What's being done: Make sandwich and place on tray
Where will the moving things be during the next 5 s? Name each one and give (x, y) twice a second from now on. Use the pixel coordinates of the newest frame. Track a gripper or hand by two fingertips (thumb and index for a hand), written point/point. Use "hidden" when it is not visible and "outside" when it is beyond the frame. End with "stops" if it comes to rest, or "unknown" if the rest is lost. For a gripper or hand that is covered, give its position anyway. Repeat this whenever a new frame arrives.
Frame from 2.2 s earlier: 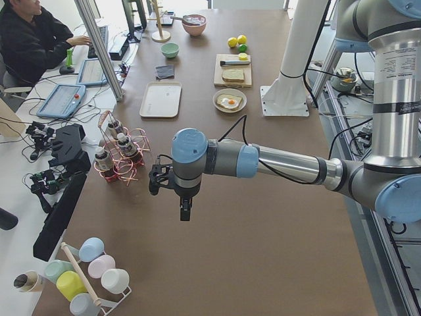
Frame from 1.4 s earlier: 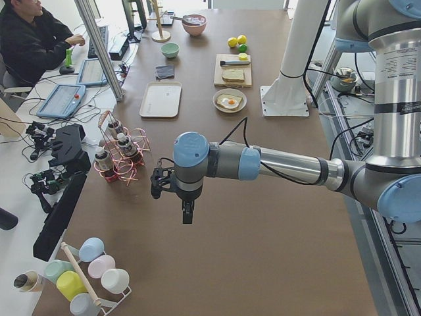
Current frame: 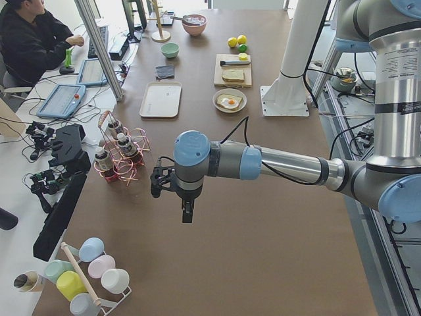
person's hand: (81, 39)/(83, 44) (59, 28)/(58, 29) (38, 17)/(34, 14) (28, 12)/(22, 7) (28, 13)/(22, 7) (28, 13)/(22, 8) (27, 15)/(20, 10) stops
robot's left gripper: (188, 219)/(189, 194) (190, 221)/(191, 196) (186, 216)/(188, 192) (185, 215)/(187, 191) (184, 214)/(186, 190) (183, 213)/(186, 189) (182, 207)/(185, 183) (168, 176)/(172, 154) (168, 122)/(169, 104) (185, 101)/(186, 84) (191, 97)/(192, 80)
robot's right gripper: (205, 4)/outside (205, 4)/outside (206, 4)/outside (206, 5)/(205, 0) (207, 5)/(205, 1) (206, 5)/(205, 1) (206, 5)/(205, 1) (195, 6)/(194, 2) (192, 10)/(191, 7) (193, 22)/(193, 21) (198, 35)/(198, 34)

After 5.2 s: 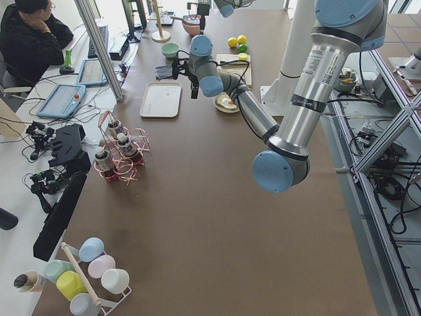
robot's left gripper: (193, 97)/(194, 81) (194, 99)/(195, 83) (199, 106)/(200, 90) (206, 106)/(206, 91) (219, 101)/(218, 86) (235, 90)/(233, 73) (239, 88)/(238, 71) stops
robot's right gripper: (201, 38)/(201, 37) (210, 51)/(210, 49) (218, 58)/(217, 56) (222, 60)/(221, 58) (225, 64)/(224, 61) (227, 65)/(226, 62) (231, 69)/(229, 65) (234, 72)/(232, 68) (234, 73)/(232, 70) (233, 72)/(233, 71) (231, 67)/(231, 67)

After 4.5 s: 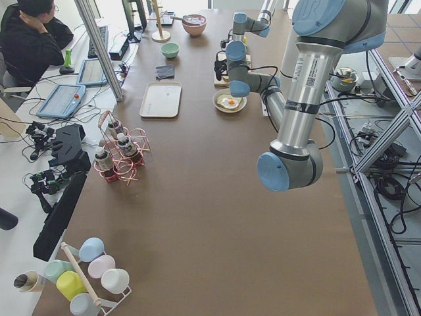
plain bread slice: (233, 75) (232, 75) (232, 75) (230, 78) (227, 84) (227, 88) (228, 91) (228, 93) (228, 95) stops
person's hand: (26, 18)/(20, 13) (26, 18)/(19, 13) (26, 18)/(19, 13) (26, 18)/(19, 13) (26, 18)/(18, 13) (39, 17)/(36, 12) (53, 16)/(54, 11) (62, 22)/(64, 20) (71, 30)/(73, 31) (80, 38)/(82, 42) (82, 39)/(84, 44)
robot's left gripper: (239, 88)/(237, 72) (238, 89)/(236, 72) (238, 89)/(236, 72) (237, 89)/(236, 72) (236, 90)/(234, 74) (232, 93)/(230, 76) stops
robot's right gripper: (233, 72)/(233, 71) (232, 68)/(231, 67) (230, 67)/(229, 67) (227, 75)/(227, 75) (229, 82)/(230, 82) (231, 85)/(231, 85) (231, 87)/(231, 87) (230, 91)/(230, 91) (230, 92)/(230, 92) (228, 89)/(230, 89) (223, 79)/(224, 78)

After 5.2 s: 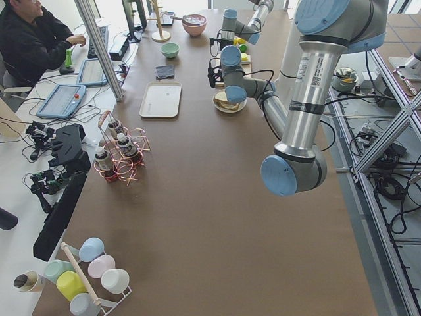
robot's left gripper: (232, 96)/(229, 79) (227, 101)/(225, 85) (227, 107)/(226, 92) (229, 110)/(229, 97) (229, 112)/(229, 101) (226, 116)/(227, 106) (225, 115)/(226, 108) (226, 116)/(226, 110) (226, 114)/(227, 109) stops
robot's right gripper: (222, 73)/(222, 73) (221, 59)/(218, 60) (217, 47)/(214, 49) (217, 43)/(214, 46) (216, 44)/(213, 46) stops

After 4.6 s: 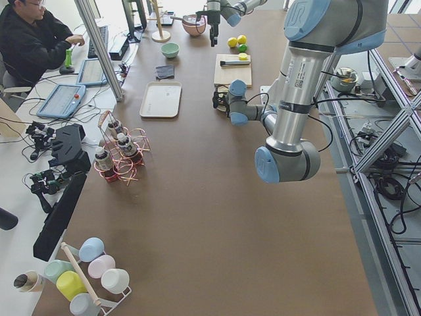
plain bread slice: (228, 97) (227, 96) (225, 93) (211, 88) (199, 87) (187, 86) (175, 87) (163, 88) (156, 90) (156, 93) (157, 96)
round beige plate: (230, 101) (229, 99) (227, 96) (214, 91) (201, 89) (189, 88) (178, 90) (166, 91) (158, 92) (159, 95) (160, 98)
bread slice with fried egg: (229, 101) (229, 99) (226, 96) (213, 91) (201, 90) (189, 89) (177, 90) (166, 92) (158, 94) (159, 97) (160, 100)
robot's left gripper: (227, 113)/(227, 112) (227, 112)/(227, 111) (225, 108)/(225, 107) (212, 101)/(212, 101) (199, 98)/(199, 98) (192, 100)/(192, 99) (180, 98)/(180, 97) (168, 101)/(168, 101) (167, 103)/(167, 102) (170, 105)/(169, 105) (170, 108)/(170, 108)
robot's right gripper: (214, 46)/(212, 48) (214, 46)/(212, 48) (215, 45)/(212, 47) (214, 44)/(212, 46) (210, 42)/(208, 44) (200, 39)/(200, 41) (194, 37)/(195, 39) (189, 36)/(191, 38) (183, 37)/(186, 39) stops

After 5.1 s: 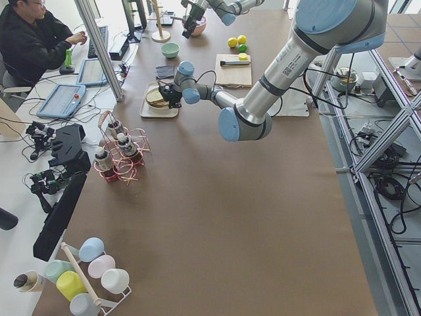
robot's left gripper: (170, 109)/(170, 108) (171, 112)/(168, 107) (169, 110)/(165, 103) (175, 111)/(168, 99) (182, 110)/(175, 96) (183, 113)/(176, 99) (178, 121)/(174, 107) (177, 135)/(174, 120) (174, 166)/(174, 149) (174, 199)/(178, 178) (186, 227)/(190, 202)
robot's right gripper: (182, 37)/(186, 39) (183, 38)/(186, 40) (183, 38)/(186, 40) (183, 37)/(186, 40) (183, 35)/(187, 38) (179, 28)/(182, 30) (178, 19)/(180, 16) (187, 9)/(187, 4) (196, 1)/outside outside (214, 1)/outside

